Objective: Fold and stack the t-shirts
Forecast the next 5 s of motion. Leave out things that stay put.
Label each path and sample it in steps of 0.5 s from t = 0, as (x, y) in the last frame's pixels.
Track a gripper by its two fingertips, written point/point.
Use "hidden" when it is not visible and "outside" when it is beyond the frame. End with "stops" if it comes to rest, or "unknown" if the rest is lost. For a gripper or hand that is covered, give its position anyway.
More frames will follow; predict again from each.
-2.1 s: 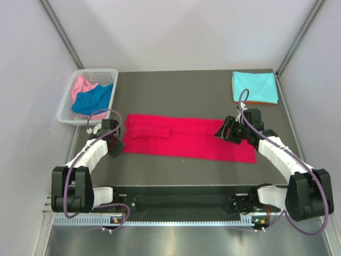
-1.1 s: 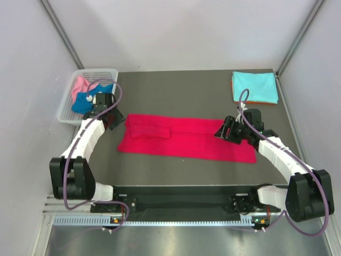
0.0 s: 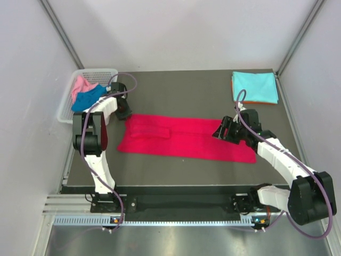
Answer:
red t-shirt: (187, 138) (186, 138) (187, 134) (189, 126) (191, 121) stops
robot's left gripper: (126, 119)/(129, 118) (130, 115)/(130, 115) (137, 103)/(137, 103) (149, 86)/(149, 86) (159, 76)/(159, 76) (151, 73)/(155, 70) (170, 108)/(172, 106) (203, 159)/(206, 157) (215, 164)/(218, 161) (220, 166)/(223, 163) (222, 165)/(222, 165)
robot's right gripper: (213, 135)/(223, 138) (212, 134)/(222, 137) (214, 132)/(224, 135) (215, 125)/(225, 130) (205, 110)/(215, 114) (204, 117)/(214, 121) (230, 123)/(243, 128) (240, 130)/(253, 136) (250, 133)/(263, 140) stops

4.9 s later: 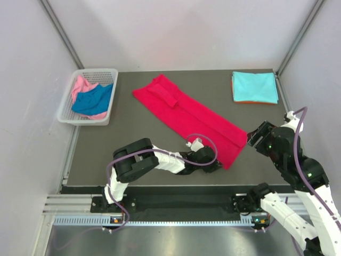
red t-shirt: (191, 121) (190, 122) (187, 128) (183, 131) (178, 133) (175, 135) stops
robot's left gripper: (222, 165)/(222, 165) (218, 169)/(218, 169) (200, 179)/(200, 179) (182, 182)/(182, 182) (170, 184)/(170, 184) (162, 188)/(162, 188) (164, 175)/(169, 174) (183, 176)/(188, 175) (187, 178)/(190, 177) (189, 178)/(189, 178) (188, 179)/(188, 179)
robot's right gripper: (250, 133)/(263, 140) (248, 133)/(260, 140) (240, 135)/(252, 140) (236, 134)/(249, 140) (222, 143)/(233, 146) (212, 169)/(220, 170) (207, 176)/(214, 176) (210, 171)/(218, 172) stops

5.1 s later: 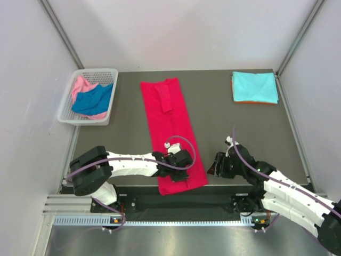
red t-shirt: (173, 137) (173, 137) (173, 137) (173, 137) (173, 137) (173, 137) (173, 137) (173, 136) (171, 132) (169, 129) (169, 129)
robot's left gripper: (187, 179)/(187, 179) (186, 180)/(186, 180) (186, 180)/(186, 180) (187, 180)/(187, 180) (194, 169)/(196, 169) (147, 102)/(150, 101) (138, 100)/(140, 98) (142, 96)/(144, 95) (143, 87)/(143, 87) (141, 85)/(143, 84) (135, 85)/(138, 83)
robot's right gripper: (208, 172)/(216, 173) (206, 176)/(213, 177) (205, 179)/(209, 180) (207, 181)/(207, 181) (207, 181)/(207, 181) (204, 175)/(211, 175) (204, 169)/(211, 169) (207, 163)/(214, 164) (208, 164)/(215, 165) (206, 165)/(212, 166) (199, 162)/(205, 163)

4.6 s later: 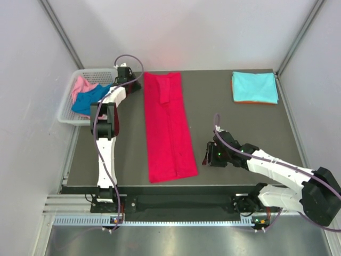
robot's left gripper: (139, 88)/(141, 86) (139, 96)/(144, 94) (158, 169)/(164, 168) (157, 179)/(160, 178) (156, 174)/(158, 174) (153, 180)/(155, 179) (150, 175)/(155, 173) (148, 183)/(152, 182) (153, 183)/(153, 183) stops
robot's right gripper: (203, 163)/(210, 164) (197, 163)/(204, 163) (193, 165)/(200, 165) (194, 167)/(199, 167) (194, 166)/(199, 166) (194, 167)/(199, 167) (193, 167)/(199, 167) (191, 170)/(197, 171) (191, 172)/(196, 173) (195, 179)/(195, 179) (196, 177)/(196, 177)

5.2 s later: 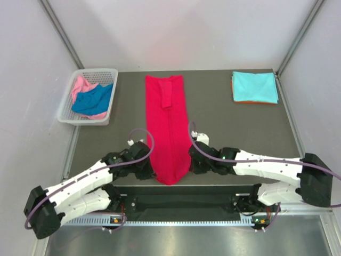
red t-shirt: (168, 129) (168, 116) (167, 110) stops
robot's left gripper: (156, 176)/(156, 176) (154, 136)/(154, 136) (150, 110)/(150, 110) (150, 110)/(150, 110) (149, 106)/(149, 106) (141, 107)/(145, 103) (145, 131)/(150, 128) (148, 141)/(152, 138) (146, 140)/(151, 138) (147, 142)/(151, 140) (150, 142)/(150, 142)
robot's right gripper: (191, 168)/(191, 168) (189, 132)/(189, 132) (187, 108)/(187, 108) (186, 109)/(186, 109) (185, 105)/(185, 105) (183, 105)/(188, 105) (189, 126)/(194, 126) (194, 136)/(194, 136) (194, 134)/(198, 134) (187, 128)/(192, 128) (189, 134)/(189, 134)

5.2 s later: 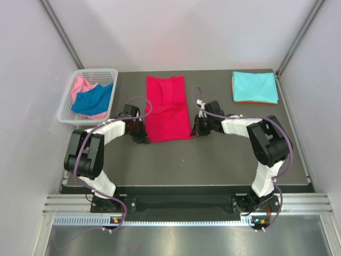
red t-shirt: (168, 110) (183, 124) (184, 126) stops
robot's left gripper: (150, 142)/(150, 142) (158, 159)/(159, 159) (157, 131)/(161, 130) (162, 125)/(165, 124) (163, 123)/(165, 123) (165, 121)/(165, 121) (165, 121)/(165, 121) (164, 121)/(165, 120) (166, 127)/(168, 126) (166, 153)/(169, 152) (161, 135)/(164, 134)
robot's right gripper: (191, 136)/(191, 136) (204, 156)/(204, 156) (208, 156)/(213, 157) (200, 123)/(206, 123) (202, 126)/(207, 126) (203, 127)/(205, 127) (207, 129)/(207, 129) (206, 127)/(211, 127) (206, 136)/(209, 136) (203, 157)/(206, 157) (188, 130)/(190, 130)

